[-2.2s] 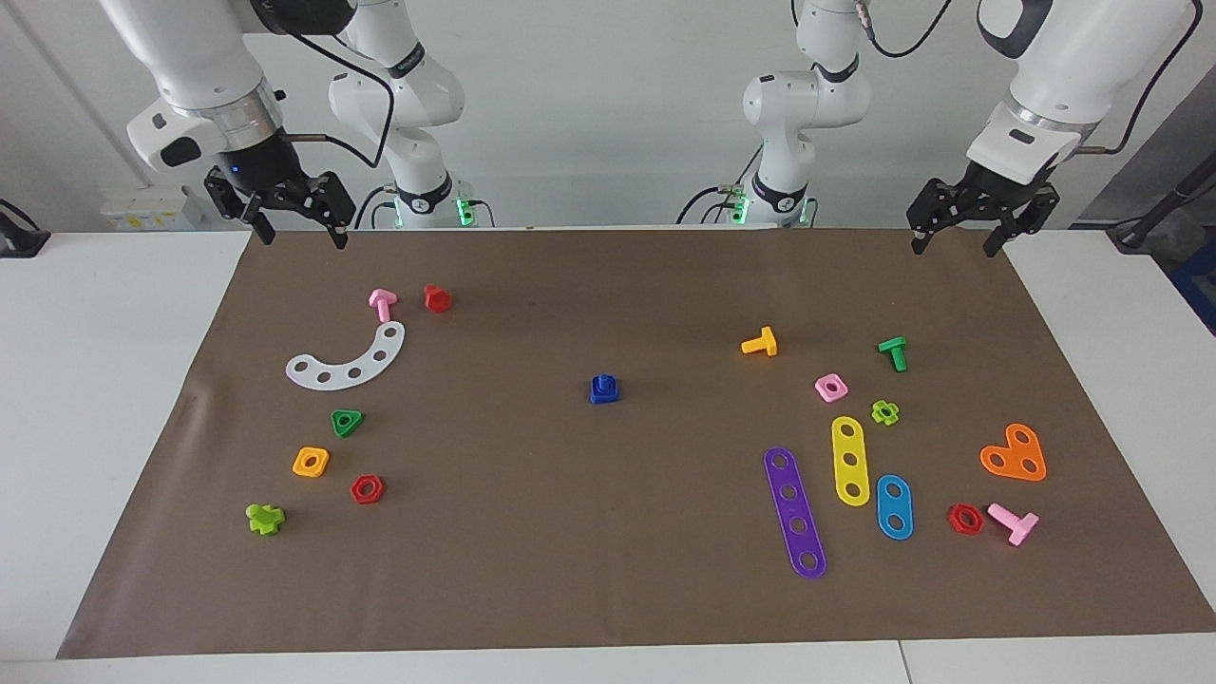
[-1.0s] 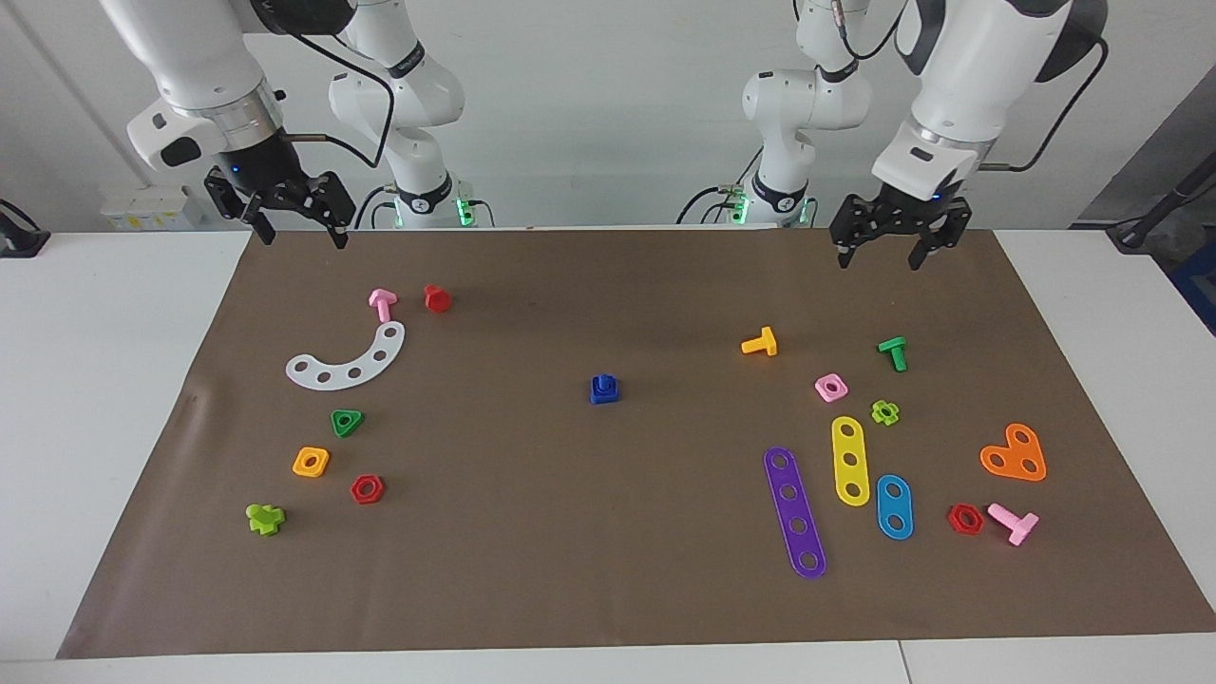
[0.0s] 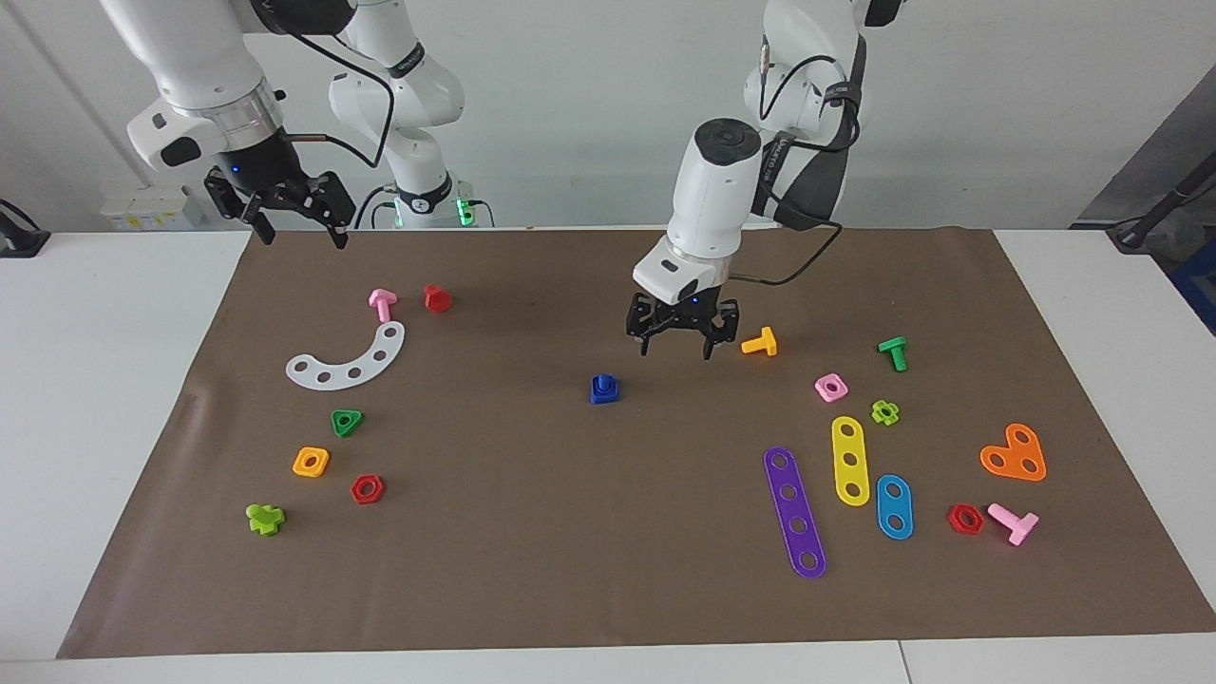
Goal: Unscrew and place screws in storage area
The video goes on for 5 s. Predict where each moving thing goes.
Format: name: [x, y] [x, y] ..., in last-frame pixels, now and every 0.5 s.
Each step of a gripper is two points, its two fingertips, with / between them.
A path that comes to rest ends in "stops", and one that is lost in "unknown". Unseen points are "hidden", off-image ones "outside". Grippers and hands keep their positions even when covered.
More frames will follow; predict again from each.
blue square nut: [604, 386] [604, 386] [604, 386] [604, 386] [604, 386] [604, 386] [607, 384] [606, 384] [608, 376] [631, 374] [695, 389]
robot's left gripper: [646, 353]/[703, 357] [599, 375]/[651, 380] [579, 384]/[629, 387] [585, 392]/[626, 393] [589, 394]/[627, 395] [589, 394]/[627, 395] [594, 397]/[618, 397] [591, 398]/[615, 398] [590, 389]/[615, 388] [625, 386]/[651, 385] [716, 408]/[742, 406]

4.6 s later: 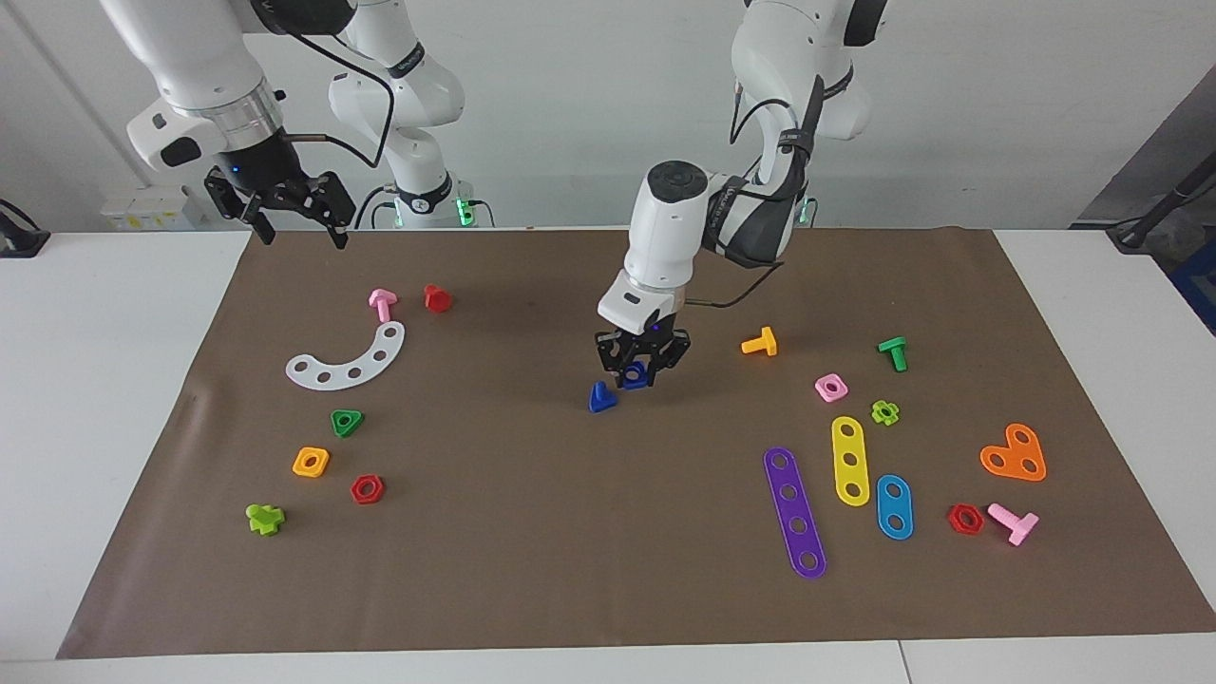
blue square nut: [635, 374] [702, 390] [770, 406] stops
robot's left gripper: [633, 388]/[659, 387] [725, 411]/[751, 410] [760, 418]/[784, 418] [758, 414]/[794, 414] [778, 394]/[832, 395] [868, 339]/[930, 339] [939, 257]/[1009, 257] [941, 235]/[1010, 235] stops
robot's right gripper: [271, 238]/[338, 243] [271, 238]/[338, 243] [271, 245]/[341, 247] [339, 267]/[407, 266] [497, 342]/[558, 342] [578, 381]/[633, 380] [581, 406]/[628, 405] [585, 394]/[629, 392] [583, 393]/[618, 392] stops

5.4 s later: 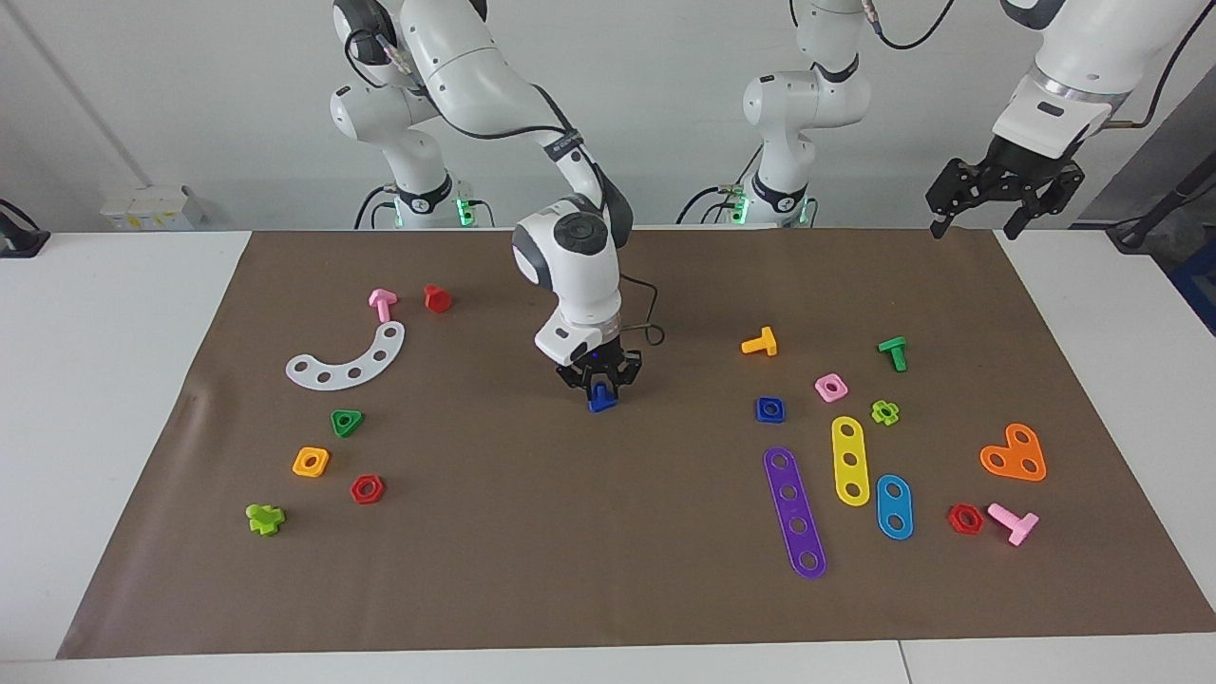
blue triangular-head screw: [602, 397] [601, 397] [532, 388] [424, 407] [405, 410] [388, 412] stops
robot's right gripper: [592, 398]/[613, 397] [594, 398]/[605, 397] [535, 379]/[547, 380] [409, 407]/[421, 408] [379, 415]/[390, 415] [381, 411]/[392, 412] [378, 409]/[402, 410] [343, 399]/[399, 401] [279, 324]/[341, 329] [228, 238]/[295, 246] [247, 243]/[315, 250]

